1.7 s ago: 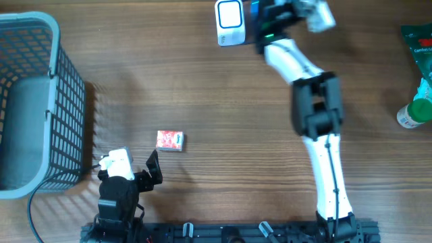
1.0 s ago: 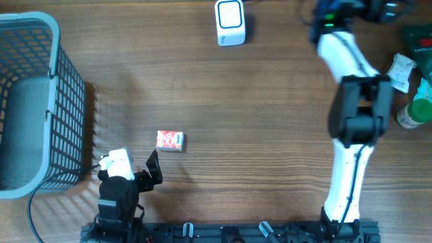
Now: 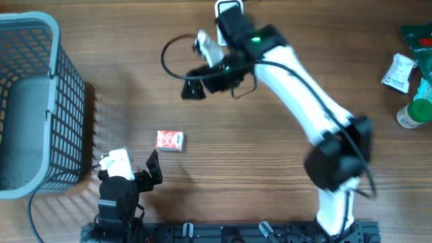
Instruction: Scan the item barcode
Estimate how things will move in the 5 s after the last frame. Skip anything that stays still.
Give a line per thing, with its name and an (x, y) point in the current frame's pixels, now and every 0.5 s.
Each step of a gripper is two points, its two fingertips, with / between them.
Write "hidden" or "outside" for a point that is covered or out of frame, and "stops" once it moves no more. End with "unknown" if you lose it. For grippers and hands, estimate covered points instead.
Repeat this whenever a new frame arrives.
small red and white pack: (170, 140) (170, 140) (186, 108) (205, 67) (206, 43) (206, 19) (214, 16) (243, 22) (347, 61) (398, 122) (398, 122)
robot's right gripper: (183, 96)/(207, 87) (160, 137)/(190, 141) (176, 142)/(189, 142) (210, 65)/(216, 63) (207, 3)/outside (198, 19)/(200, 22) (219, 23)/(218, 26) (225, 18)/(225, 21) (373, 69)/(376, 71) (375, 68)/(403, 92) (411, 63)/outside

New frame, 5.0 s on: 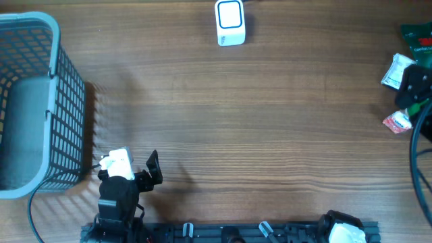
robot's left gripper: (121, 158)/(154, 153) (121, 158)/(154, 153) (121, 158)/(154, 153) (121, 158)/(154, 153) (121, 158)/(154, 153) (121, 158)/(154, 153) (111, 134)/(145, 128) (110, 130)/(146, 126) (113, 129)/(149, 128) (104, 130)/(141, 127) (104, 130)/(141, 127)
robot's right gripper: (411, 67)/outside (372, 98)/(408, 113) (339, 117)/(364, 124) (325, 119)/(353, 126) (318, 122)/(356, 123) stops

